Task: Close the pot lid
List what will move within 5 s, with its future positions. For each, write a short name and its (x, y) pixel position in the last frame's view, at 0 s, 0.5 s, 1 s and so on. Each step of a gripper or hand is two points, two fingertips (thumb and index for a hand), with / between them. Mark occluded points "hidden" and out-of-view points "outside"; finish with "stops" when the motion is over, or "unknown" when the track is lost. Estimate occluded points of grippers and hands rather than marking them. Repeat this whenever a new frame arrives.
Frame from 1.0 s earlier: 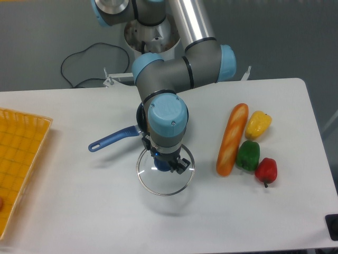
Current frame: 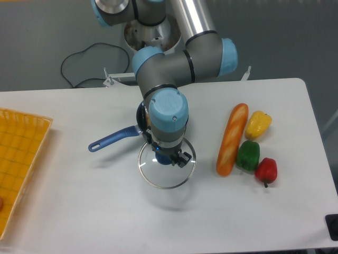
glass pot lid with blue knob: (167, 162) (165, 150) (164, 138) (164, 126) (164, 113) (163, 110) (163, 107) stops
gripper: (171, 161)/(162, 154) (169, 149)/(161, 143) (167, 137)/(159, 131) (167, 124)/(160, 118) (167, 113)/(159, 107) (167, 107)/(160, 100) (167, 106)/(159, 100) (166, 105)/(158, 99) (165, 106)/(158, 99) stops

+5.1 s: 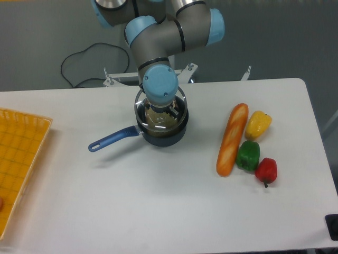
human hand on the left: outside outside outside outside outside outside outside outside outside (84, 226)/(77, 220) (83, 191)/(75, 186)
gripper: (164, 108)/(157, 102) (164, 110)/(157, 103) (165, 111)/(156, 102) (166, 112)/(154, 101) (166, 113)/(154, 102) (167, 114)/(152, 100) (168, 115)/(151, 99) (171, 118)/(151, 99) (176, 122)/(154, 103) (192, 131)/(167, 113) (219, 133)/(194, 115)

